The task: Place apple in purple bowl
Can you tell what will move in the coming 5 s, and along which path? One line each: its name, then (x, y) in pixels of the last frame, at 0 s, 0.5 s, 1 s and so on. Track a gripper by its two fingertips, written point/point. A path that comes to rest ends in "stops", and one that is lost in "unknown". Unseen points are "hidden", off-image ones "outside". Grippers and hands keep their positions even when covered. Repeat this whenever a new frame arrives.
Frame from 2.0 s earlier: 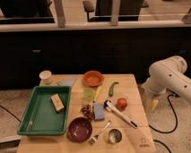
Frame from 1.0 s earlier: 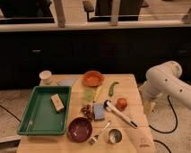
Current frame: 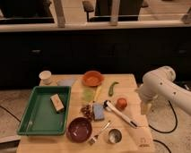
robot's right gripper: (141, 112)/(134, 92) (140, 112)/(132, 92) (140, 112)/(131, 93) (139, 112)/(129, 93) (138, 112)/(128, 93) (137, 112)/(127, 94) (137, 112)/(126, 94) (136, 111)/(125, 95) (136, 111)/(124, 95) (136, 111)/(123, 96) (135, 111)/(122, 96)

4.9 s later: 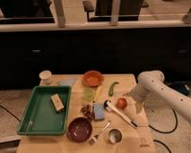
robot's right gripper: (135, 112)/(122, 96) (135, 111)/(122, 96) (134, 111)/(121, 97) (134, 111)/(120, 97) (134, 111)/(119, 97) (133, 111)/(118, 98) (133, 111)/(118, 98) stops

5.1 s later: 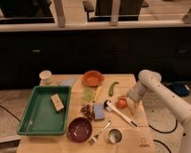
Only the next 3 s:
red apple: (121, 104) (121, 104) (121, 104) (122, 104) (123, 104) (124, 105) (125, 105)
robot's right gripper: (132, 112)/(117, 99) (132, 112)/(117, 99) (131, 112)/(116, 100) (131, 112)/(116, 100) (130, 111)/(116, 100) (125, 108)/(120, 104) (123, 107)/(122, 106)

